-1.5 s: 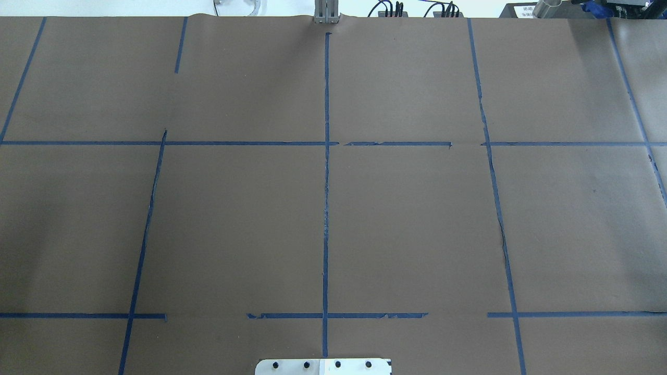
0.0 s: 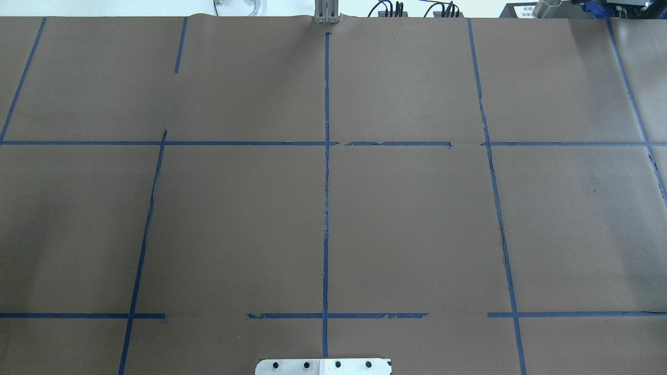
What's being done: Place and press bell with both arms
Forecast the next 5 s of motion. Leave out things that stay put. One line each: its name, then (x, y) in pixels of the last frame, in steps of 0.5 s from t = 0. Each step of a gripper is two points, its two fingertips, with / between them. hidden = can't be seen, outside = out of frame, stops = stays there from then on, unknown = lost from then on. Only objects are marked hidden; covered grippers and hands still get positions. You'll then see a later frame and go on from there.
blue bell: hidden hidden (129, 235) (206, 205) (279, 176) (307, 165) (319, 161) (323, 160) stops
robot's left gripper: outside outside (108, 247)/(131, 243) (208, 201)/(235, 195) (271, 180)/(297, 178) (294, 169)/(320, 168) (306, 165)/(332, 164) (310, 165)/(335, 165) (313, 167)/(338, 166) (309, 163)/(343, 162) (316, 147)/(354, 144)

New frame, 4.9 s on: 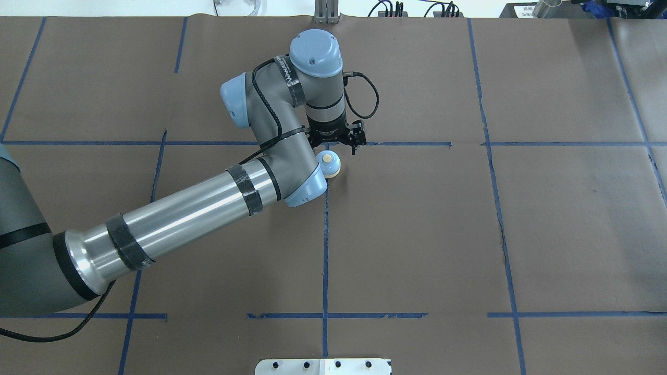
robot's left gripper: (314, 155)/(351, 153) (311, 114)/(350, 107) (268, 115)/(309, 107) (211, 129)/(253, 120) (162, 133)/(204, 124) (126, 139)/(168, 133) (123, 139)/(166, 134) (123, 138)/(165, 133) (122, 138)/(165, 133) (118, 141)/(161, 136) (98, 148)/(141, 146)
robot's right gripper: outside (639, 152)/outside (522, 116)/(557, 121) (384, 129)/(421, 137) (322, 138)/(337, 143) (319, 145)/(319, 145) (324, 152)/(324, 152) (327, 157)/(327, 157) (326, 159)/(326, 159) (336, 138)/(336, 138) (431, 122)/(431, 122)

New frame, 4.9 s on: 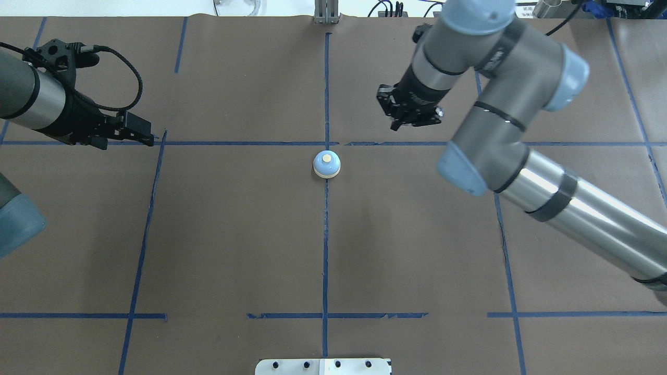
robot's left gripper: (108, 146)/(151, 142) (40, 151)/(84, 157) outside outside outside outside outside outside outside stops
robot's right gripper: (397, 126)/(397, 126) (536, 107)/(545, 110) (665, 116)/outside outside outside outside outside outside stops

